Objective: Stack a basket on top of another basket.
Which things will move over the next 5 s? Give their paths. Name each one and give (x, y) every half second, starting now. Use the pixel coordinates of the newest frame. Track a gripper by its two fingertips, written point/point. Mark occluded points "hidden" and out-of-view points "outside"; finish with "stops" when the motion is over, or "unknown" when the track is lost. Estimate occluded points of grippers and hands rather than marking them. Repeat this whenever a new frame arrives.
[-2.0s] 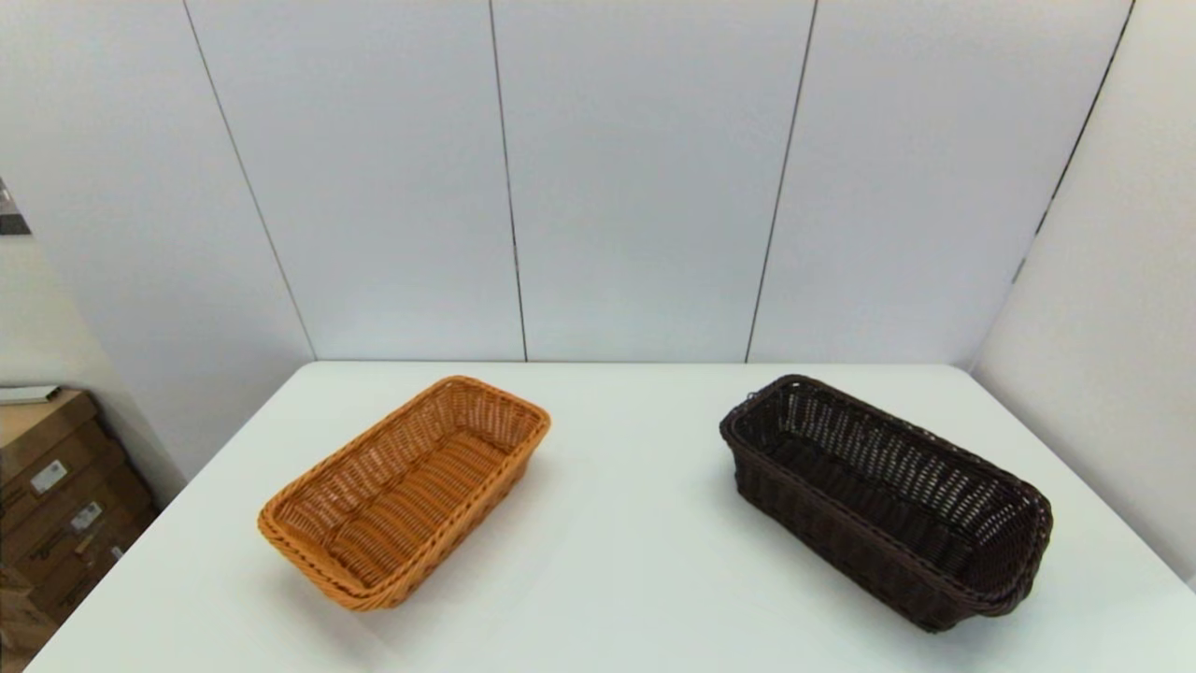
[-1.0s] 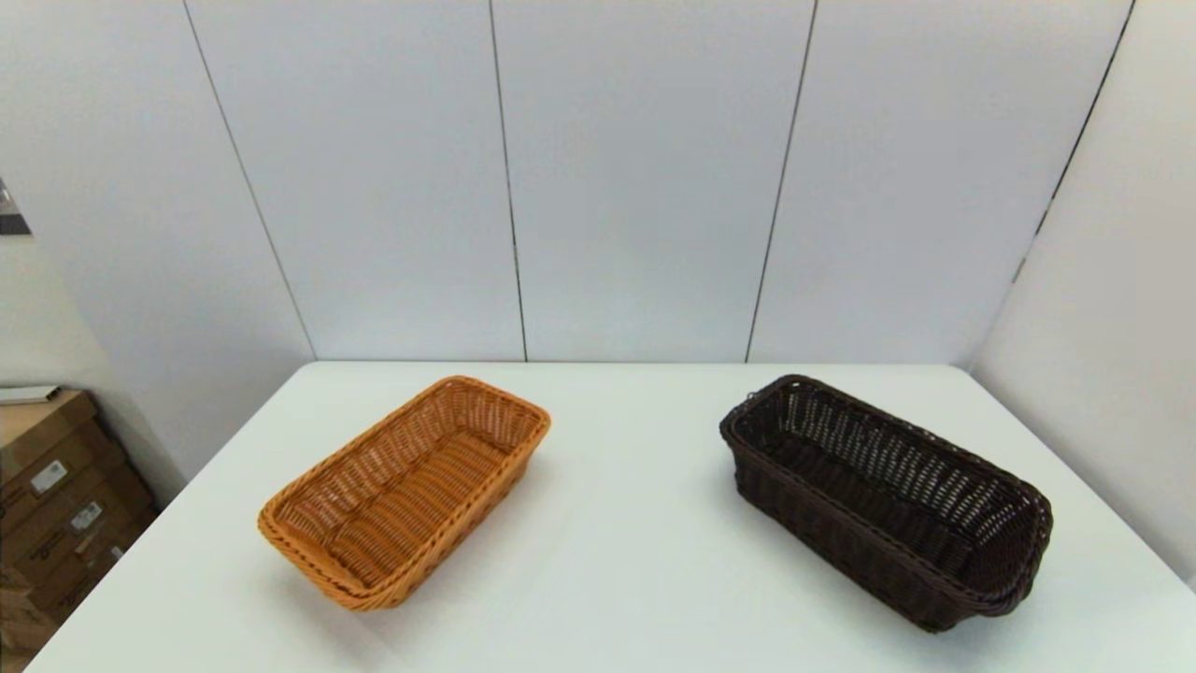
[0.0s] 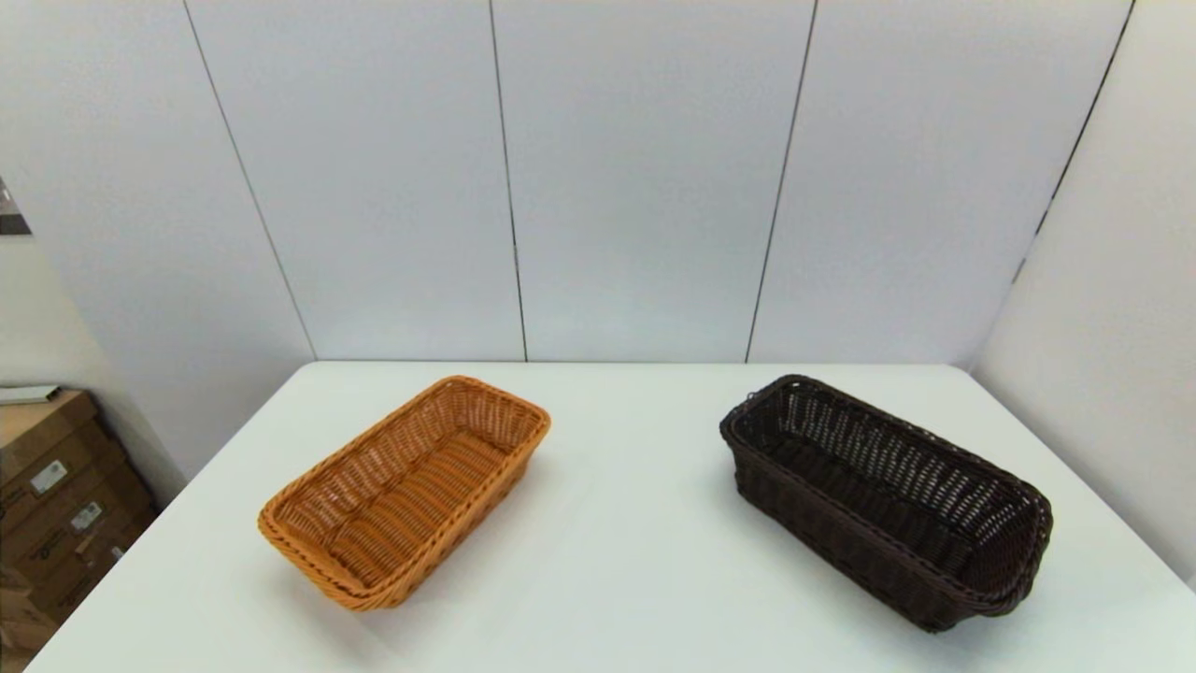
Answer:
orange wicker basket: (407, 490) (407, 490) (407, 490) (407, 490) (407, 490) (407, 490) (407, 490) (416, 488) (442, 483) (451, 470) (434, 422)
left gripper: outside (189, 342)/(37, 419) (284, 420)/(156, 501) (343, 497)/(228, 582) (338, 520)/(228, 598) (359, 521)/(256, 593) (378, 528)/(280, 597) (385, 533)/(303, 593) (367, 529)/(327, 560) (352, 508)/(334, 521) (335, 464)/(316, 479)

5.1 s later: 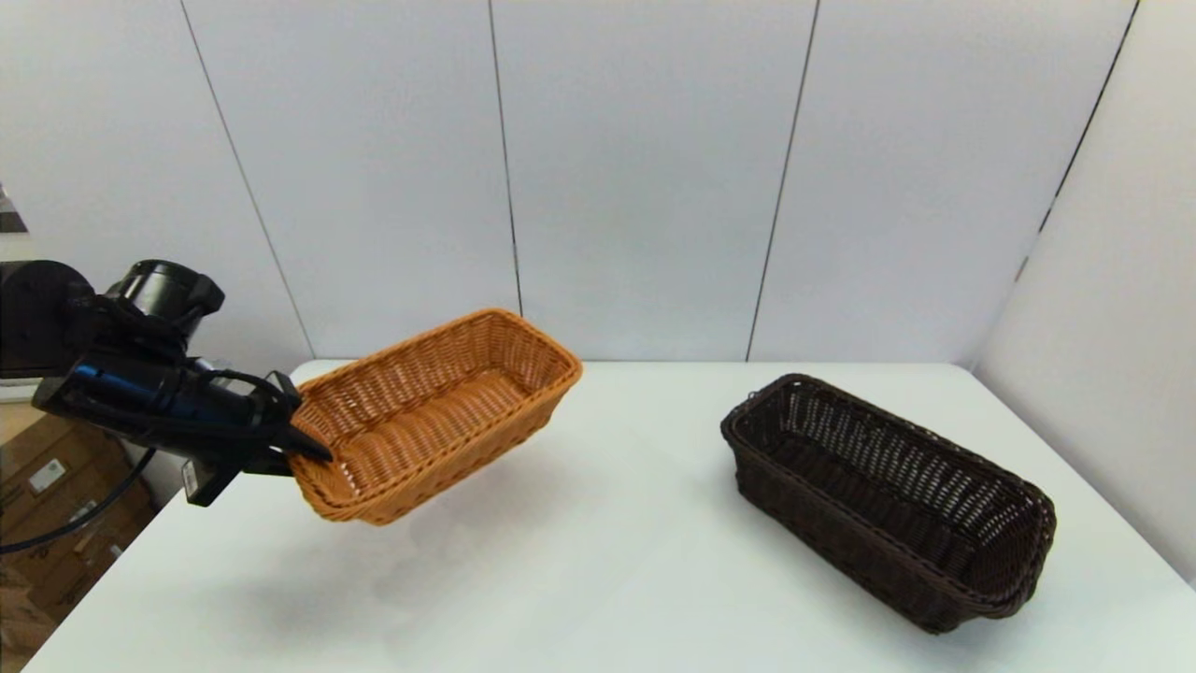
orange wicker basket: (432, 415) (444, 340) (477, 358) (552, 422) (587, 465) (587, 488) (588, 493) stops
left gripper: (333, 458)/(314, 473) (331, 379)/(314, 394) (357, 364)/(338, 375) (437, 415)/(421, 424) (477, 451)/(462, 458) (480, 472)/(465, 479) (482, 478)/(467, 485) (487, 482)/(464, 488) (471, 432)/(424, 455) (305, 314)/(231, 358) outside

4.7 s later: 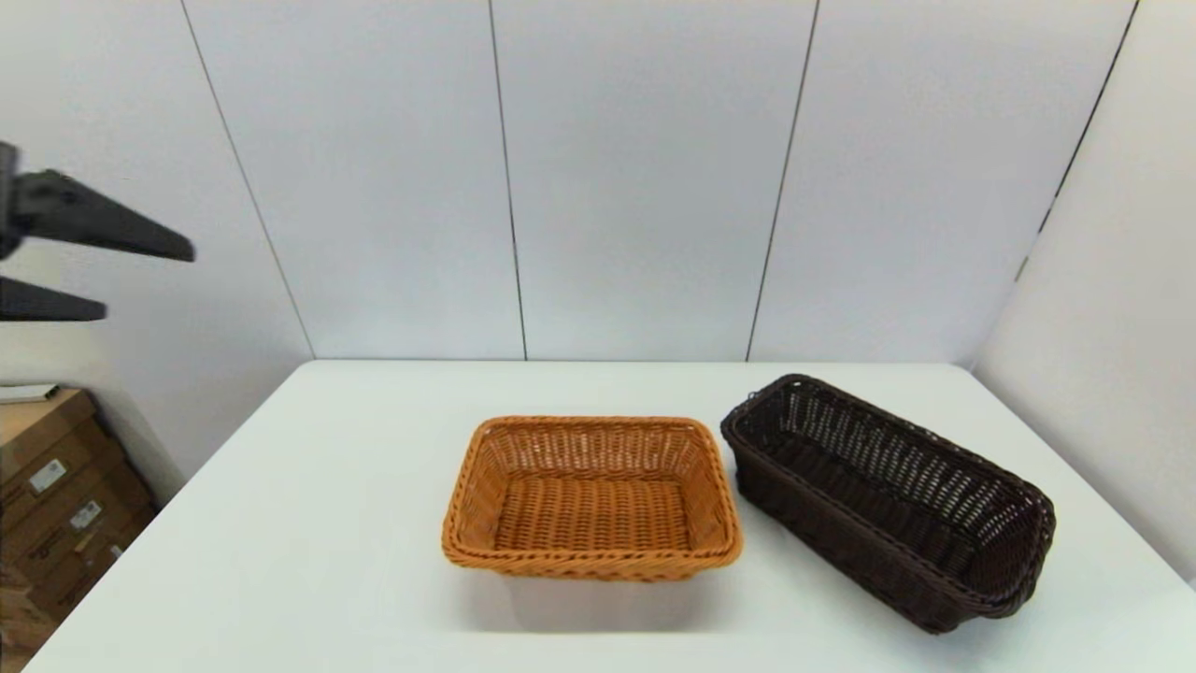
right gripper: outside outside outside outside outside outside outside outside (1005, 462)/(1138, 538) (985, 487)/(1112, 572) (968, 514)/(1078, 600)

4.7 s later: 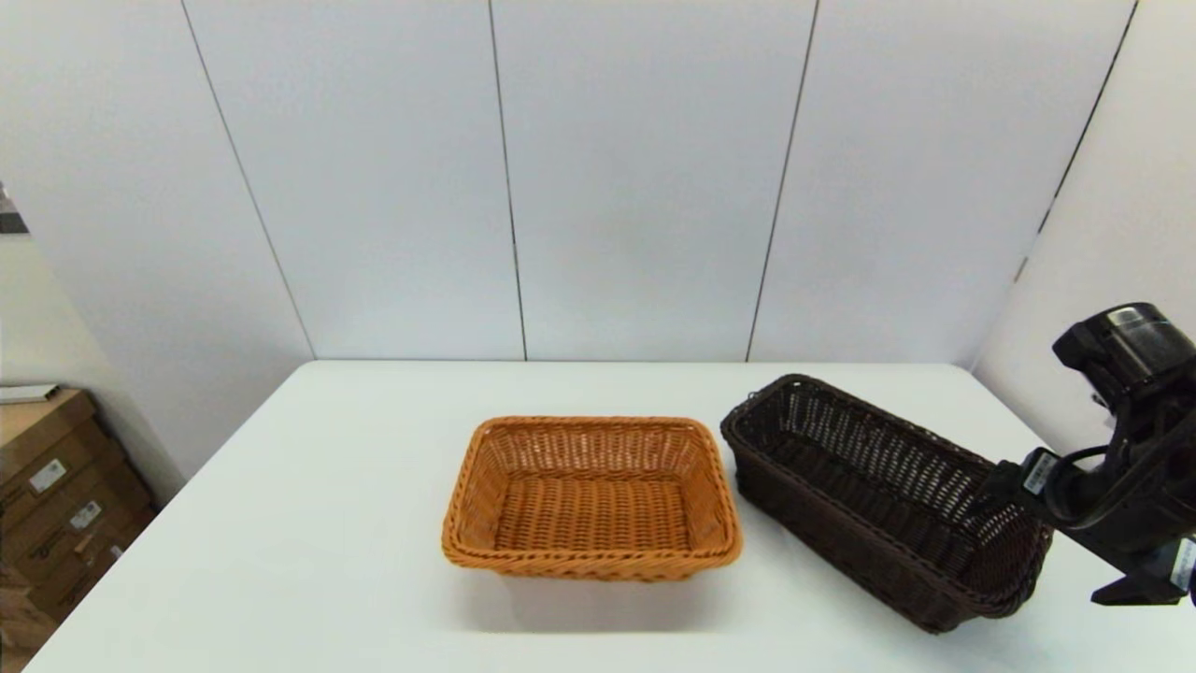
dark brown wicker basket: (886, 499) (886, 499) (886, 499) (886, 499) (897, 491) (949, 425) (973, 354) (883, 297) (747, 269) (663, 322) (601, 390)
right gripper: (970, 507)/(1091, 598) (966, 520)/(1067, 601) (963, 533)/(1042, 604) (970, 551)/(1017, 599) (999, 551)/(1013, 565) (1066, 461)/(1083, 474) (1113, 387)/(1136, 403) (1017, 318)/(1040, 330) (882, 286)/(899, 297) (791, 324)/(806, 335) (724, 376)/(739, 385)

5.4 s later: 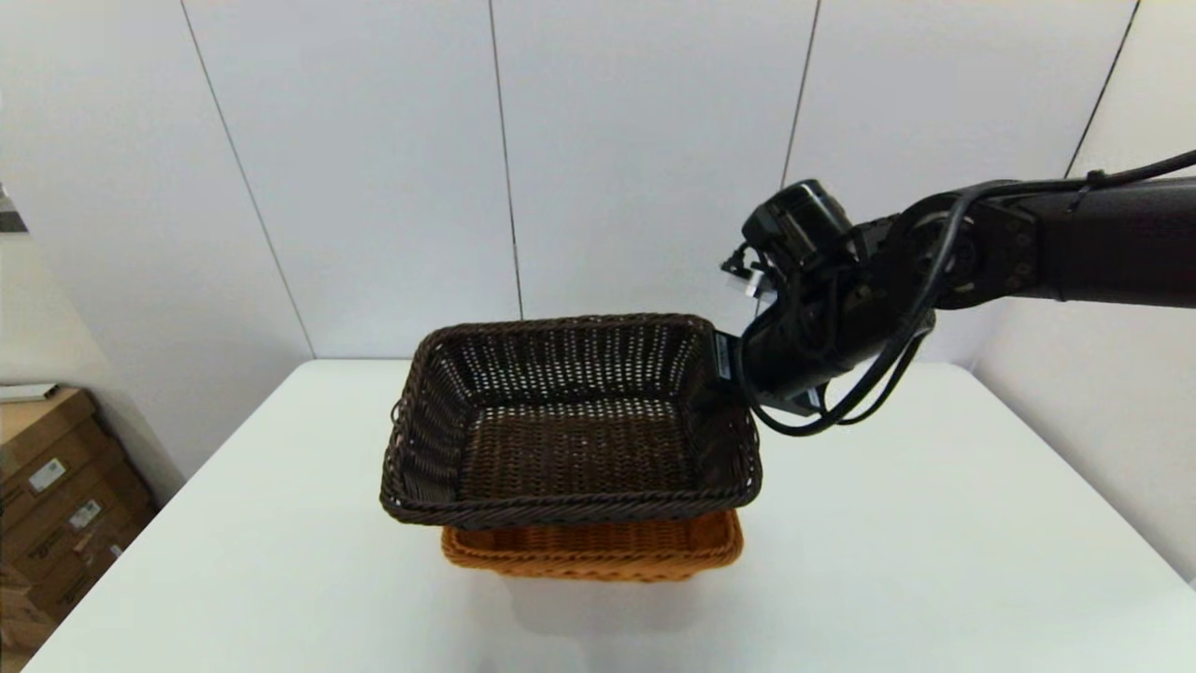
dark brown wicker basket: (574, 423) (573, 425) (575, 430) (582, 438) (589, 450) (592, 456) (591, 460) stops
right gripper: (688, 402)/(703, 411) (681, 405)/(696, 415) (678, 411)/(693, 420) (682, 420)/(697, 429) (688, 431)/(703, 440) (693, 435)/(708, 445) (691, 439)/(706, 449) (690, 443)/(706, 452) (676, 430)/(725, 454) (744, 349)/(813, 366) (912, 234)/(1019, 243)

